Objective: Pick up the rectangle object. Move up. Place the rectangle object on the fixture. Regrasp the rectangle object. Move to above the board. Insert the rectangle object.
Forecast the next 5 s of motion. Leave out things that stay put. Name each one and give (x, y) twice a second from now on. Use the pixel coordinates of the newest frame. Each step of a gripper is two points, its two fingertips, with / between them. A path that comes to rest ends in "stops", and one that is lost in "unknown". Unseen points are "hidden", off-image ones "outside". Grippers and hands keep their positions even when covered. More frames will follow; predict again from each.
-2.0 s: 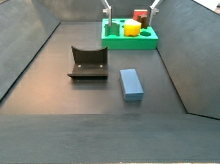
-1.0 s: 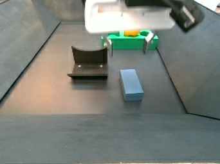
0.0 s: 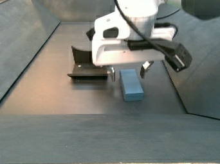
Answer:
blue rectangular block: (131, 85) (131, 85) (131, 85) (132, 84) (133, 77) (135, 67) (138, 54) (142, 37) (130, 24) (110, 21) (99, 20)
gripper: (115, 80)/(140, 77) (119, 85)/(134, 83) (123, 85)/(134, 84) (123, 84)/(134, 82) (123, 77)/(135, 75) (124, 69)/(136, 68) (125, 55)/(138, 54) (127, 39)/(142, 39) (118, 26)/(132, 26) (103, 23)/(116, 23) (93, 22)/(106, 23)

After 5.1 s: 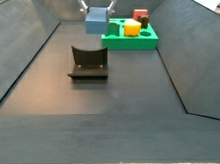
blue rectangular block: (97, 20) (88, 17) (88, 16) (88, 22) (89, 40) (89, 53) (88, 58) stops
gripper: (91, 22)/(104, 23) (82, 17)/(95, 18) (82, 15)/(95, 16) (82, 15)/(95, 15) (84, 34)/(96, 34) (84, 53)/(95, 53) (83, 54)/(94, 54) (74, 45)/(100, 45) (71, 27)/(99, 27) (71, 5)/(100, 4) (72, 5)/(100, 3)

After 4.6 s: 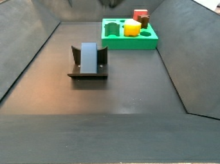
blue rectangular block: (89, 58) (89, 58) (89, 58) (89, 58) (89, 58) (89, 58) (89, 58) (89, 58) (89, 57) (89, 55) (89, 46)
gripper: (72, 4)/(100, 3) (72, 6)/(100, 3) (72, 8)/(101, 4) (72, 7)/(102, 4) (72, 6)/(103, 4) (71, 4)/(103, 2) (74, 18)/(103, 15) (77, 39)/(104, 36) (79, 53)/(104, 51) (85, 54)/(96, 53) (83, 43)/(96, 41)

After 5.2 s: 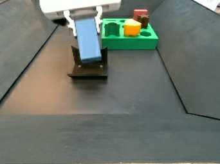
blue rectangular block: (88, 40) (86, 18) (84, 2) hidden hidden hidden hidden hidden (111, 1) (111, 3) (112, 6)
gripper: (81, 36)/(95, 34) (77, 14)/(94, 13) outside outside outside outside outside outside outside outside (107, 2)/(115, 2)

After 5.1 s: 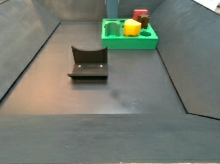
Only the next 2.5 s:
blue rectangular block: (112, 6) (113, 8) (110, 9) (111, 12) (111, 14) (112, 16)
gripper: (107, 3)/(115, 2) (108, 5)/(116, 5) (106, 6)/(113, 6) (106, 9)/(114, 8) (108, 13)/(115, 13) (107, 13)/(115, 13)

